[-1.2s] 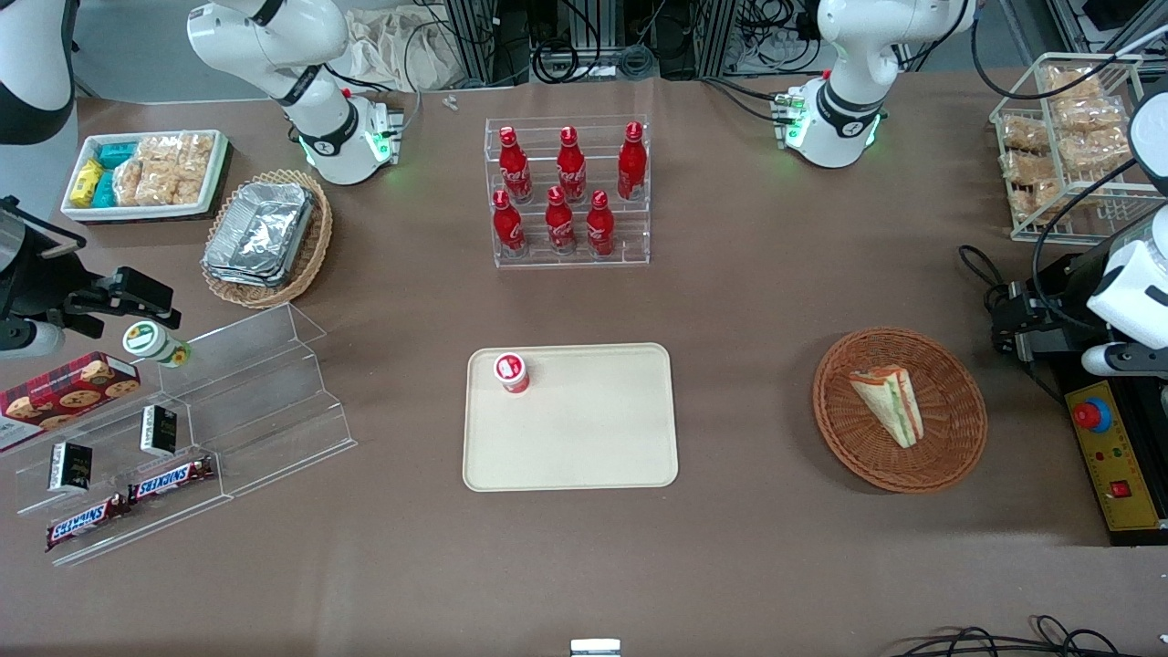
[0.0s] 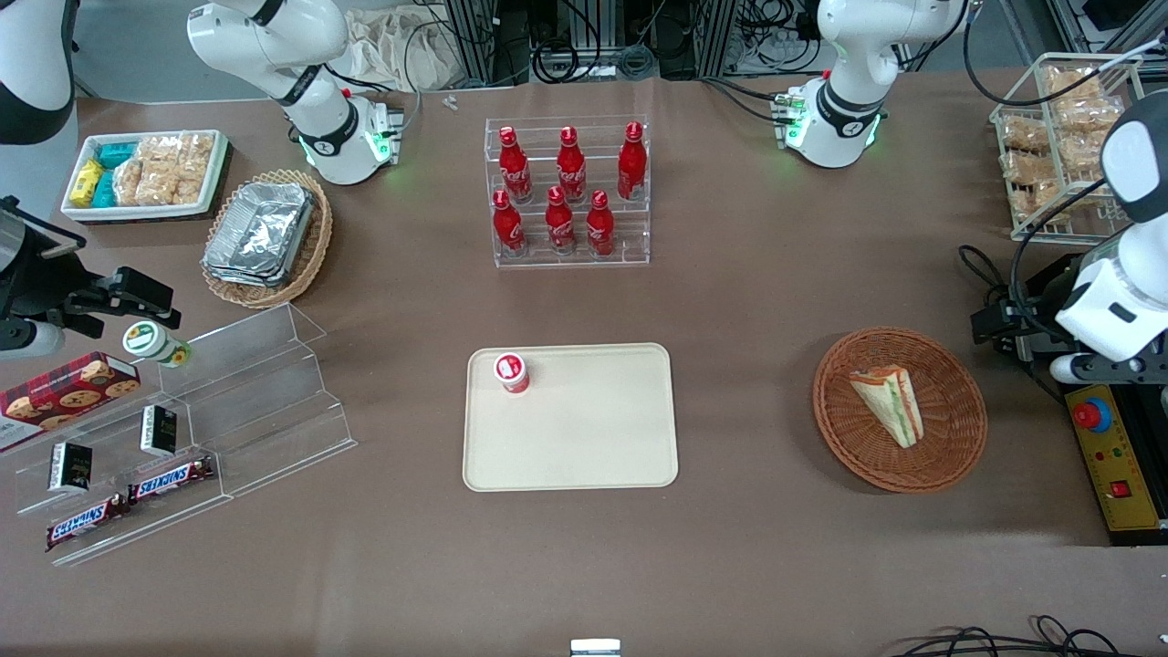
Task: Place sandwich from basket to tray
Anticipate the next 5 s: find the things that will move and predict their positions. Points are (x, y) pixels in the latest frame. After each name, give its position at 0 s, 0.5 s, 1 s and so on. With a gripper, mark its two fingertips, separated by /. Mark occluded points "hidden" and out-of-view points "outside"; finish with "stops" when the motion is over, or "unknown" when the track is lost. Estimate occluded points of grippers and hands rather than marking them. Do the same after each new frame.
wrapped triangular sandwich: (889, 403) (889, 403) (889, 403) (889, 403) (889, 403) (889, 403) (901, 394) (923, 377) (933, 351) (875, 344) (758, 362)
gripper: (975, 340)/(1043, 339) (936, 363)/(994, 359) (901, 399)/(951, 385) (876, 410)/(922, 393) (872, 413)/(916, 395) (871, 414)/(913, 396) (883, 414)/(901, 405) (919, 386)/(929, 381) (936, 352)/(949, 347) (879, 347)/(890, 345) (752, 343)/(763, 344)

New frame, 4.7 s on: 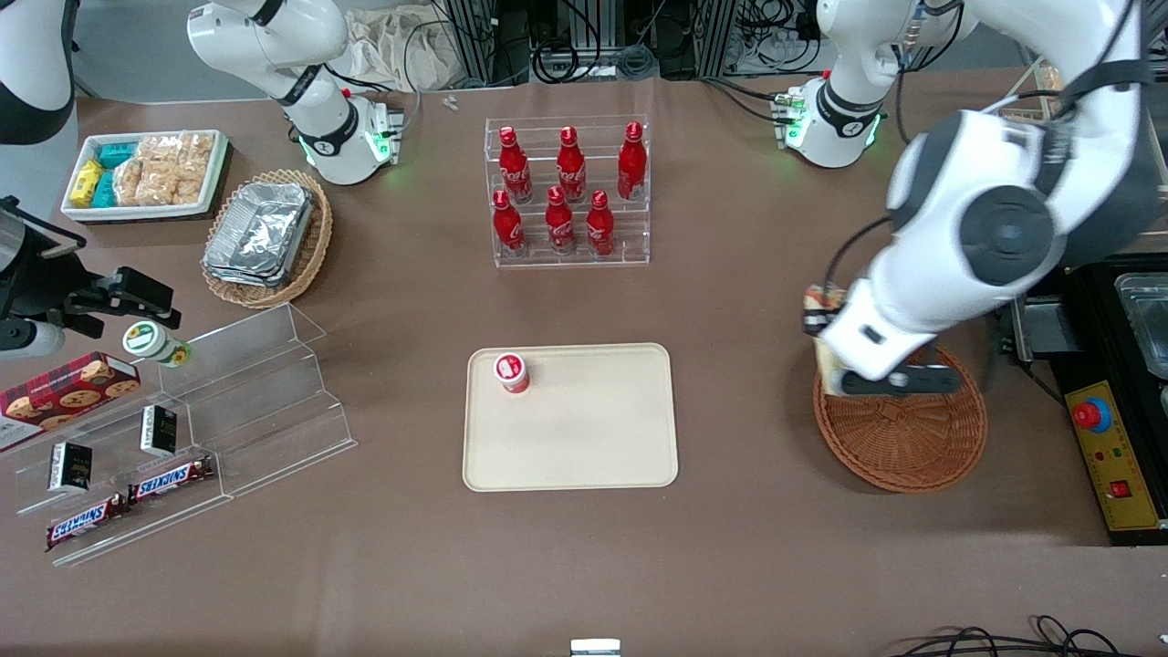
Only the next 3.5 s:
wrapped triangular sandwich: (834, 341) (698, 378) (673, 391) (651, 403) (630, 414) stops
gripper: (825, 338)/(836, 338) (695, 365)/(705, 367) (635, 399)/(643, 401) (626, 410)/(634, 412) (620, 411)/(655, 416) (653, 391)/(708, 397) (783, 360)/(850, 368) (926, 341)/(1001, 347)

